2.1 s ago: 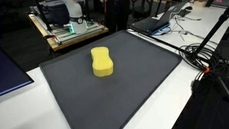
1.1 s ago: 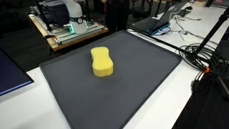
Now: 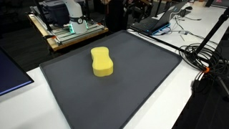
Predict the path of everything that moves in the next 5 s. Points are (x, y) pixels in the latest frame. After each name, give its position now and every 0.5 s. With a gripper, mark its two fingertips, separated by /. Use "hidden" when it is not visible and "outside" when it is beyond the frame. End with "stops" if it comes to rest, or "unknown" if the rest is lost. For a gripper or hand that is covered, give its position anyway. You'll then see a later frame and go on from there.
gripper: (124, 16)/(137, 22) (128, 21)/(142, 30) (126, 22)/(140, 34) (127, 25)/(139, 35) (126, 23)/(137, 31) (124, 29)/(136, 32) (110, 37)/(121, 38) (88, 38)/(100, 38) (85, 36)/(97, 36) (85, 41)/(97, 38) (80, 45)/(92, 40)

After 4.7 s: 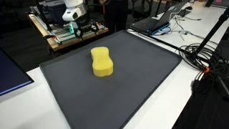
gripper: (84, 42)/(96, 38) (76, 48)/(88, 43) (73, 60)/(86, 55) (71, 68)/(83, 62) (74, 71)/(88, 64) (82, 70)/(98, 62) (90, 64)/(107, 57) (98, 60)/(114, 55) (104, 58)/(120, 55) (106, 54)/(121, 52) (101, 48)/(116, 49)

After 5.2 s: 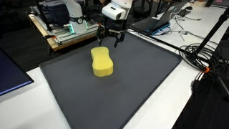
gripper: (100, 45)/(114, 47) (97, 40)/(109, 42) (99, 40)/(111, 40) (106, 41)/(117, 41) (107, 44)/(117, 44) (105, 49)/(115, 50) (102, 49)/(112, 52) (100, 49)/(110, 54) (102, 51)/(106, 54) (104, 53)/(105, 53) (103, 52)/(104, 53)

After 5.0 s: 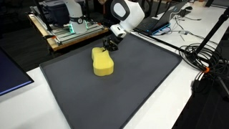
gripper: (103, 52)/(104, 53) (103, 52)/(104, 53) (103, 52)/(104, 53) (103, 52)/(105, 53) (100, 48)/(107, 53) (100, 42)/(110, 49) (106, 37)/(116, 44) (111, 37)/(120, 46) (115, 37)/(122, 46) (118, 38)/(124, 48) (116, 37)/(122, 47)

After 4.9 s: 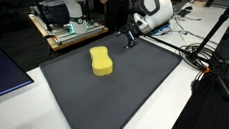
gripper: (117, 37)/(123, 48) (112, 35)/(120, 44) (108, 34)/(118, 41) (102, 38)/(114, 40) (100, 44)/(110, 41) (95, 46)/(104, 41) (87, 47)/(98, 42) (86, 46)/(97, 40) (82, 48)/(93, 40) (77, 54)/(87, 44) (78, 66)/(89, 57)

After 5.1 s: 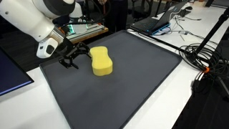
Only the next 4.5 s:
gripper: (78, 67)/(90, 58) (82, 73)/(95, 61) (85, 73)/(95, 58) (99, 67)/(102, 51) (110, 61)/(106, 46) (122, 56)/(113, 44) (130, 52)/(123, 41) (127, 48)/(127, 39) (119, 40)/(123, 36) (109, 33)/(117, 33)

